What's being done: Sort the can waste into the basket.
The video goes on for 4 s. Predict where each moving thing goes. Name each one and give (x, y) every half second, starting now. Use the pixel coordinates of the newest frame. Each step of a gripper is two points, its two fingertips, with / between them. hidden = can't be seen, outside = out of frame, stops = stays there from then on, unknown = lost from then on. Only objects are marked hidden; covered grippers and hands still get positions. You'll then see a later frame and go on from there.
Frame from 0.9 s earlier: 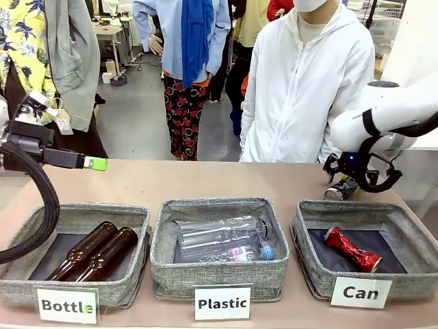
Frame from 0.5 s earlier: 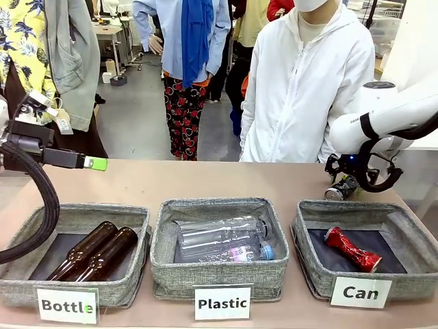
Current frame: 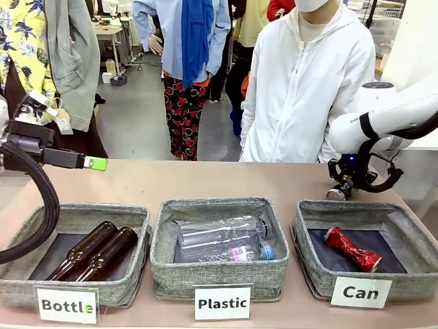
crushed black and yellow can: (342, 188) (344, 182) (363, 173) (383, 212) (387, 218) (377, 243) (372, 243) stops
robot's right gripper: (344, 193)/(344, 193) (351, 187)/(339, 182) (357, 166)/(343, 165) (367, 208)/(364, 215) (373, 214)/(387, 230) (371, 210)/(391, 231) (362, 204)/(378, 224) (323, 183)/(317, 176) (290, 167)/(284, 146)

